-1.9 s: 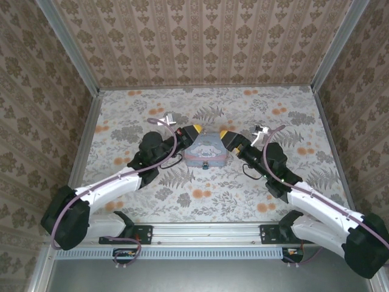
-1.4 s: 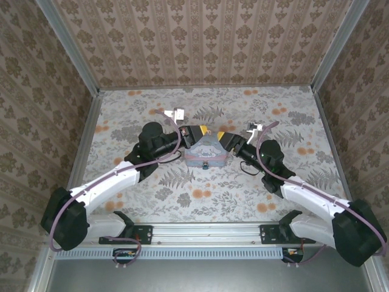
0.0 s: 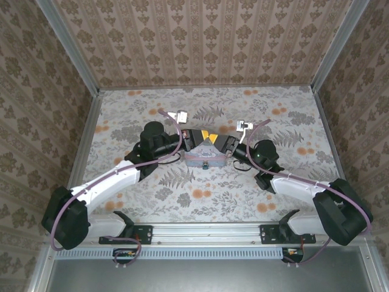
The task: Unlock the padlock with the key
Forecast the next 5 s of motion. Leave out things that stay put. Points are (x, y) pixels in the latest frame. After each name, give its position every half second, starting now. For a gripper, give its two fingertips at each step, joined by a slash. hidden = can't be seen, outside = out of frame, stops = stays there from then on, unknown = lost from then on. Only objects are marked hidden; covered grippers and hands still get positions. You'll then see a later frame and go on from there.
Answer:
robot's left gripper: (207, 133)/(207, 133) (207, 133)/(207, 133) (207, 133)/(207, 133) (203, 132)/(207, 132) (182, 141)/(194, 140) (191, 173)/(206, 177) (197, 169)/(210, 174) (201, 167)/(213, 172) (203, 164)/(215, 169) (201, 159)/(214, 165) (204, 159)/(216, 165)
robot's right gripper: (210, 136)/(211, 136) (209, 137)/(210, 137) (209, 137)/(209, 137) (209, 136)/(210, 136) (217, 136)/(217, 136) (215, 133)/(215, 133) (209, 132)/(209, 132) (205, 131)/(205, 131) stops

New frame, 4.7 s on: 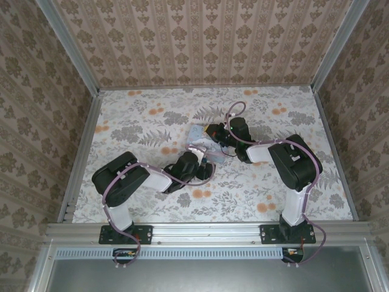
small padlock: (204, 161) (203, 159) (203, 158) (203, 158) (203, 157) (203, 157) (204, 156) (204, 156) (205, 156) stops
small silver key: (204, 130) (204, 130) (204, 130) (204, 130) (204, 129) (204, 129) (204, 129) (204, 129) (204, 128) (209, 133) (219, 155)
robot's left gripper: (200, 159)/(213, 164) (206, 158)/(217, 163) (206, 158)/(216, 160) (206, 159)/(216, 160) (207, 158)/(215, 158) (207, 158)/(214, 158) (206, 158)/(213, 157) (207, 158)/(211, 157) stops
robot's right gripper: (205, 129)/(205, 130) (205, 129)/(205, 129) (205, 129)/(205, 129) (205, 129)/(205, 129) (204, 128)/(205, 128) (204, 128)/(205, 128) (204, 128)/(205, 128) (204, 127)/(205, 128) (205, 127)/(205, 127) (213, 129)/(213, 129) (226, 151)/(226, 151)

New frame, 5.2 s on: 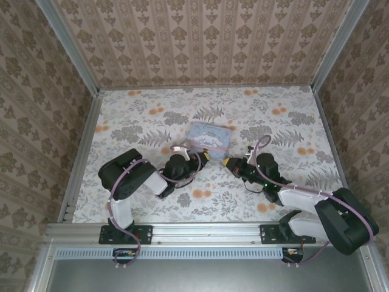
small padlock: (206, 153) (202, 149) stops
small silver key: (222, 164) (215, 170) (209, 170) (207, 168) (205, 165) (205, 164) (205, 164) (205, 163) (206, 161) stops
robot's right gripper: (224, 162)/(224, 162) (217, 170)/(217, 170) (210, 168)/(210, 169) (209, 167)/(209, 167) (207, 163)/(207, 164) (207, 164)/(207, 164) (207, 163)/(208, 163) (207, 161)/(208, 162) (208, 160)/(208, 160) (206, 159)/(206, 160) (203, 160)/(203, 161)

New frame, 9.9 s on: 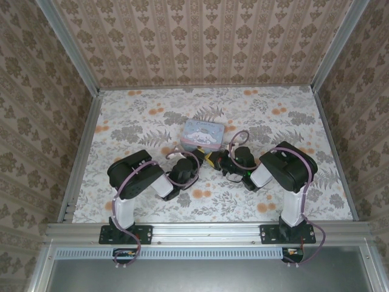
light blue tin box: (202, 137) (202, 137) (203, 137) (205, 136) (206, 138) (208, 140) stops
small padlock: (201, 149) (201, 149) (202, 149) (204, 148) (206, 150) (207, 153) stops
robot's left gripper: (202, 152)/(202, 152) (202, 153)/(202, 152) (204, 151)/(205, 150) (205, 150)/(205, 149) (209, 159)/(210, 158) stops
robot's right gripper: (206, 156)/(206, 157) (206, 157)/(206, 157) (207, 156)/(207, 156) (208, 153)/(210, 161) (217, 151)/(222, 158) (216, 171)/(227, 170) (214, 174)/(225, 169) (213, 172)/(222, 168) (212, 166)/(217, 164) (210, 168)/(213, 167) (211, 163)/(221, 163)

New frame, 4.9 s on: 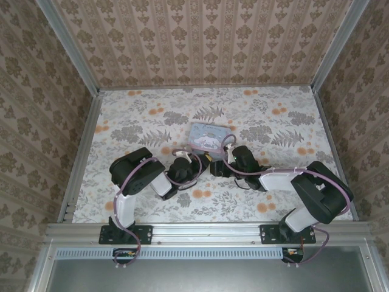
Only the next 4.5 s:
small padlock: (207, 155) (206, 154) (206, 153) (206, 152) (206, 151) (206, 150) (207, 151) (210, 153) (214, 153) (217, 153)
robot's left gripper: (209, 159)/(209, 158) (204, 163)/(207, 159) (195, 161)/(203, 154) (167, 127)/(188, 122) (158, 124)/(180, 124) (158, 125)/(179, 124) (159, 125)/(180, 125) (171, 126)/(192, 129) (177, 133)/(197, 139) (181, 137)/(201, 143)
robot's right gripper: (210, 166)/(220, 165) (210, 158)/(219, 160) (212, 142)/(220, 145) (214, 153)/(221, 155) (206, 155)/(213, 156) (205, 155)/(210, 155) (208, 155)/(208, 155) (211, 157)/(211, 157) (214, 158)/(215, 158) (217, 157)/(217, 157)

